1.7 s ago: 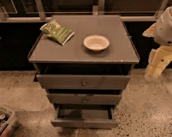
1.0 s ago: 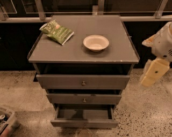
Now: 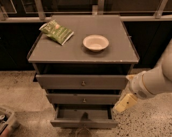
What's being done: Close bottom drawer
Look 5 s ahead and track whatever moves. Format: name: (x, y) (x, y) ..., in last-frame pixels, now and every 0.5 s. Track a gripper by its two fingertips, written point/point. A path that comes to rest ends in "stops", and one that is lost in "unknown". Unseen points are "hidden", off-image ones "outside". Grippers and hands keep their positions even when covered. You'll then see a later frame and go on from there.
robot gripper with yellow fingers: (115, 110)/(126, 77) (115, 103)/(122, 83) (117, 94)/(119, 90) (115, 98)/(116, 95) (108, 109)/(110, 107) (101, 119)/(102, 117) (98, 119)/(100, 118) (98, 121)/(99, 119) (98, 123)/(99, 121) (98, 124)/(99, 122) (97, 125)/(98, 123)

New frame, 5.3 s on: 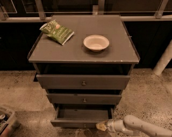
grey wooden drawer with small knob: (84, 116) (84, 116) (84, 116) (84, 116) (84, 115) (85, 114) (85, 114) (85, 110) (85, 107) stops
robot gripper with yellow fingers: (96, 126)/(97, 124) (95, 126)/(96, 124) (95, 126)/(95, 124) (95, 125)/(95, 124) (95, 123)/(96, 122) (96, 122)/(96, 121) (96, 122)/(97, 120) (100, 118)/(101, 116) (103, 113)/(104, 112) stops

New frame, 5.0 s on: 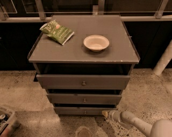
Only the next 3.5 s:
robot gripper with yellow fingers: (102, 112)/(103, 111) (101, 112)/(102, 111) (102, 112)/(103, 111) (103, 114)/(103, 112) (103, 116)/(104, 114) (103, 115)/(104, 114) (100, 116)/(108, 113) (98, 118)/(112, 113)

